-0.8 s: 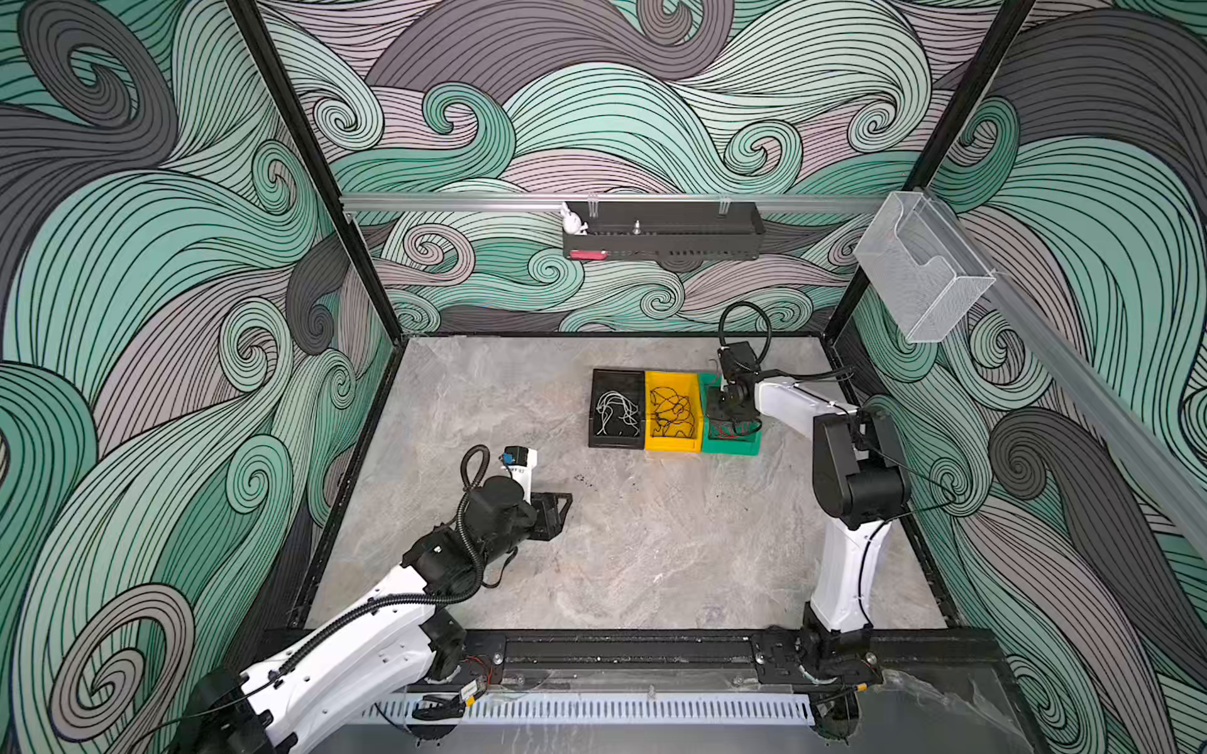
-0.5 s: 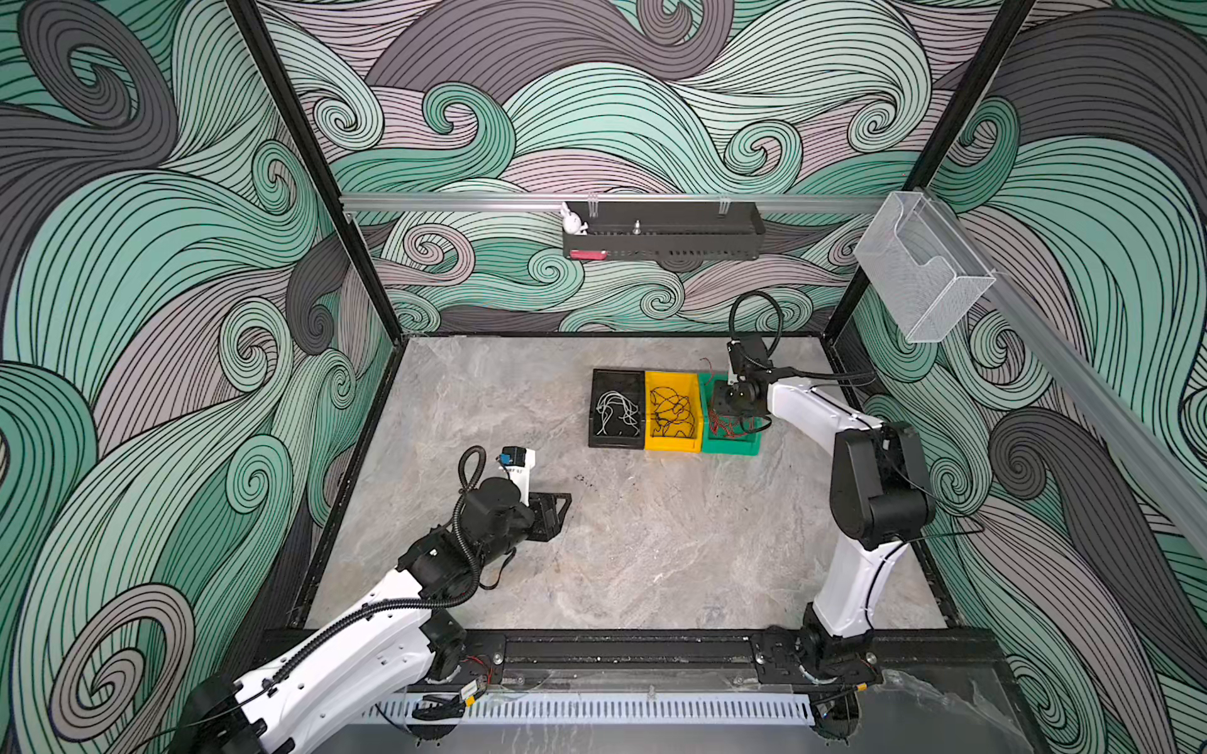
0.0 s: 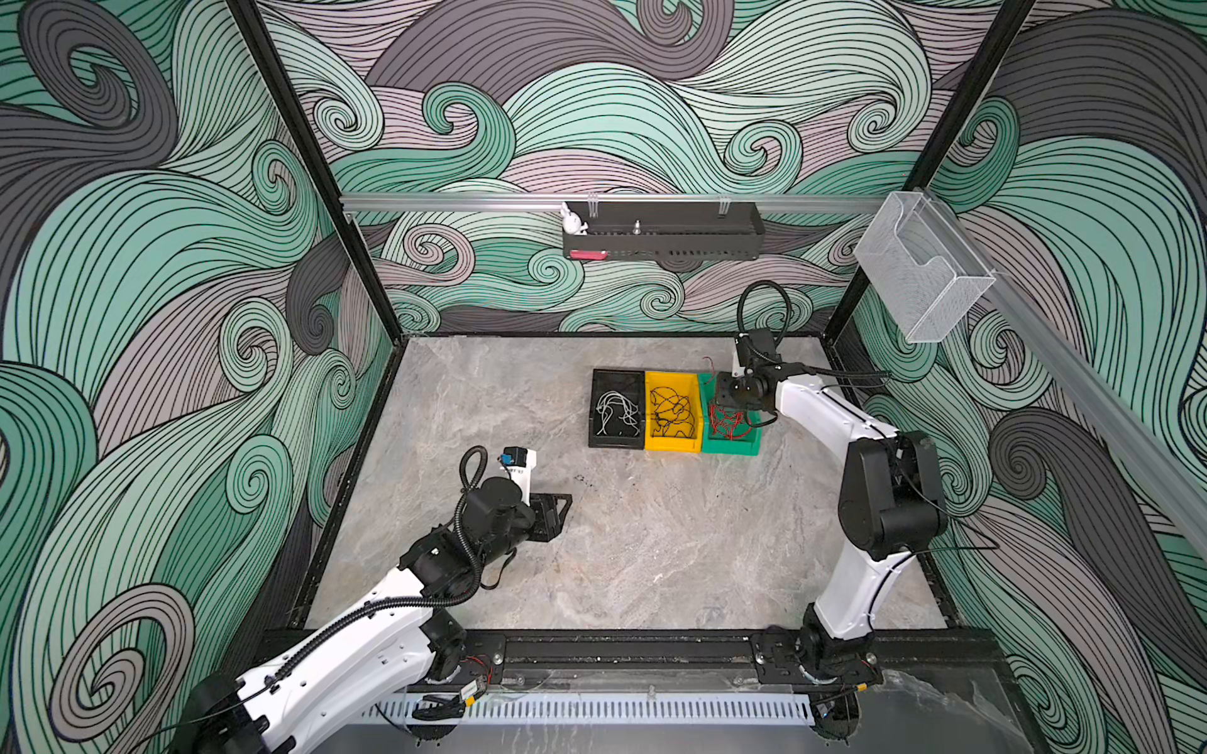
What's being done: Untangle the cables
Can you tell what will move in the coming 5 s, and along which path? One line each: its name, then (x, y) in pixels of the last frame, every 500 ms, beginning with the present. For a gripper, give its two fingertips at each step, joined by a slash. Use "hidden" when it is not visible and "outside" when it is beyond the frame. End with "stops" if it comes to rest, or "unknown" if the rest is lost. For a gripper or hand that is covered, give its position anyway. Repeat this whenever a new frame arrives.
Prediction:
right gripper: (720, 398)/(722, 381) (702, 374)/(705, 356) (699, 369)/(702, 349) (703, 379)/(705, 358) (709, 373)/(711, 352) (709, 395)/(711, 376) (707, 404)/(709, 385) (716, 391)/(719, 369) (715, 410)/(719, 388) (711, 435)/(714, 415) (711, 435)/(713, 414)

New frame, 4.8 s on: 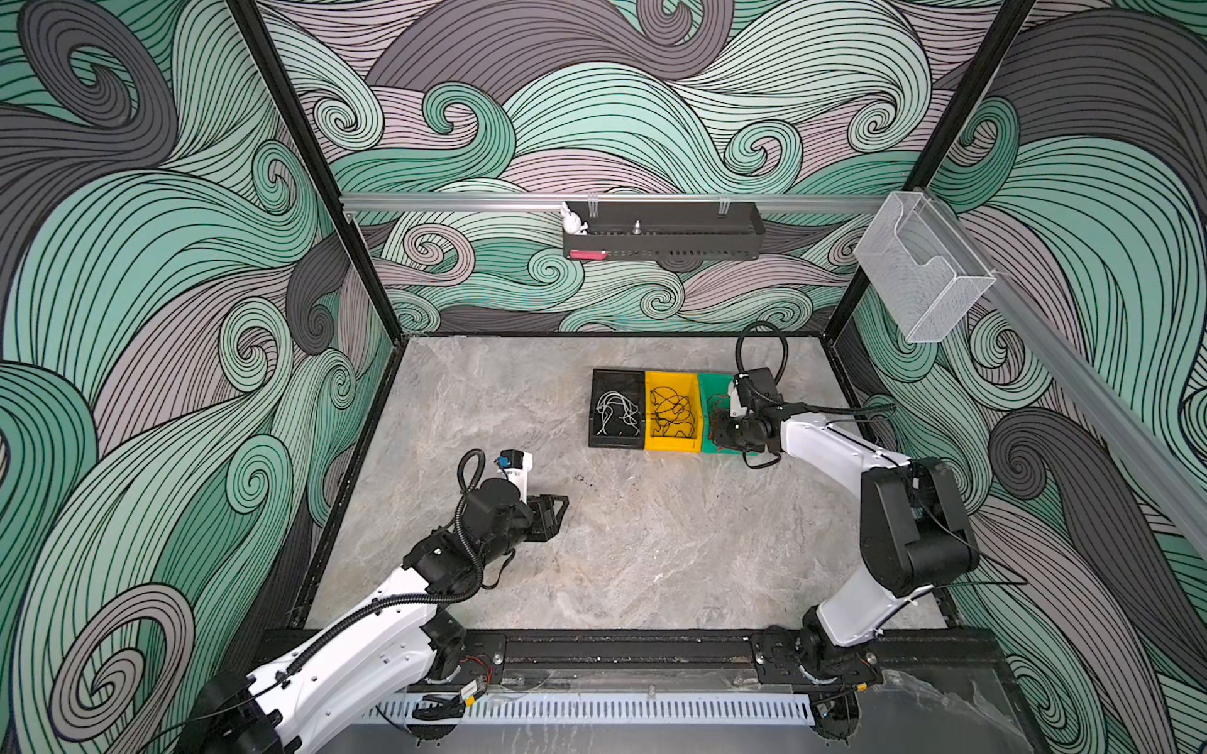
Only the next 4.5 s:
left gripper: (568, 498)/(558, 526) (567, 497)/(558, 525) (566, 496)/(557, 525) (564, 492)/(555, 521) (553, 474)/(548, 502) (504, 441)/(513, 465) (483, 437)/(491, 462) stops
right gripper: (711, 437)/(713, 417) (711, 431)/(713, 411) (711, 425)/(713, 406) (715, 419)/(718, 400) (735, 414)/(743, 393) (757, 456)/(767, 432) (760, 460)/(769, 436) (758, 462)/(764, 439) (754, 462)/(759, 440) (749, 460)/(754, 437)

